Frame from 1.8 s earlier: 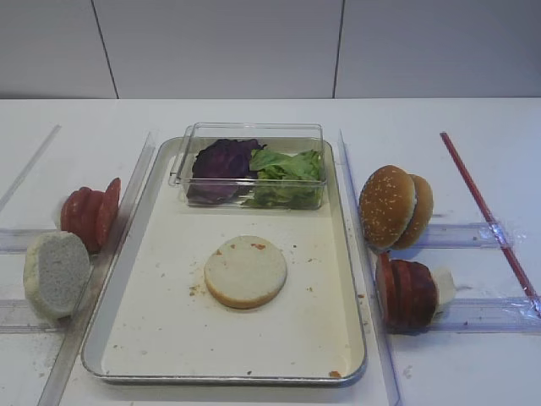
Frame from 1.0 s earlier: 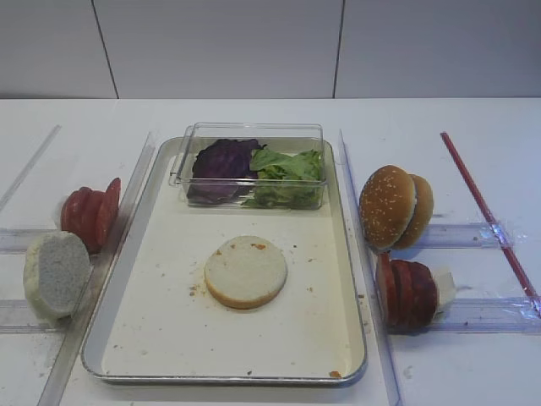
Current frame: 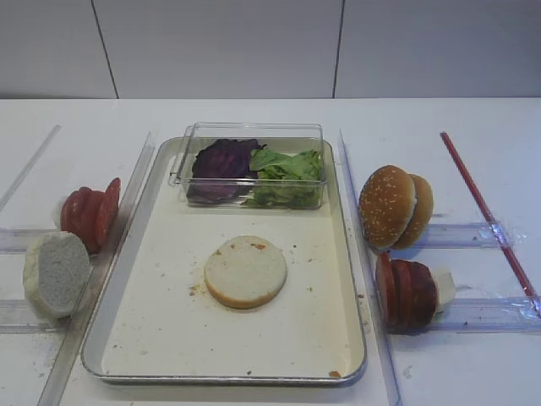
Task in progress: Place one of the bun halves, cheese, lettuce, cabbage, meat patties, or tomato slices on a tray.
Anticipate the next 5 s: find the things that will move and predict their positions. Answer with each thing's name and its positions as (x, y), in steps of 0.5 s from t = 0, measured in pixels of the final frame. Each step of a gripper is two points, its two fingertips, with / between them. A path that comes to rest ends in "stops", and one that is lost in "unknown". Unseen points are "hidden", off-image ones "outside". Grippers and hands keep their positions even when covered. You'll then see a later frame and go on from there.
black robot gripper: outside outside outside (316, 15)/(371, 1) (300, 53)/(350, 37) (283, 104)/(317, 83) (283, 133)/(301, 110) (284, 151)/(294, 130) (278, 158)/(288, 139) (278, 168)/(288, 149) (279, 177)/(288, 159)

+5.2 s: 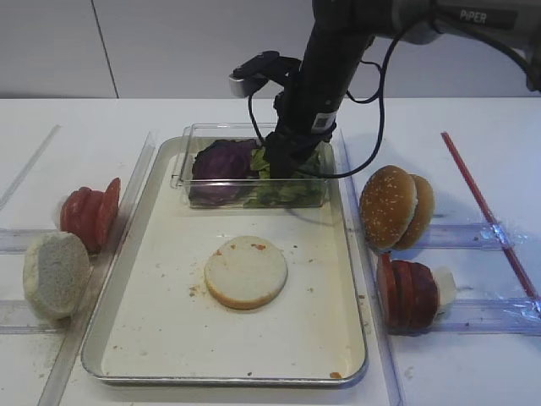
green lettuce leaf: (286, 167) (286, 167) (286, 166) (283, 135) (280, 104) (271, 101) (251, 153) (236, 209) (232, 222) (235, 229) (246, 258)
black robot gripper: (280, 182)/(288, 164) (283, 178)/(286, 171) (285, 175)/(287, 170) (286, 139)/(289, 134) (288, 103)/(290, 98) (281, 97)/(284, 92) (262, 148)/(266, 142) (244, 202)/(248, 197) (236, 215)/(239, 209) (237, 225)/(240, 219) (246, 256)/(249, 250)

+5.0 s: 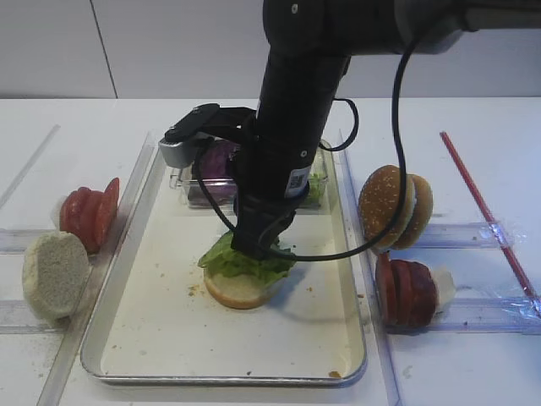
black robot gripper: (246, 256)/(249, 250) (241, 257)/(249, 244) (226, 244)/(248, 224) (211, 230)/(246, 204) (244, 194)/(290, 177) (316, 157)/(364, 147) (388, 123)/(435, 119) outside outside outside outside

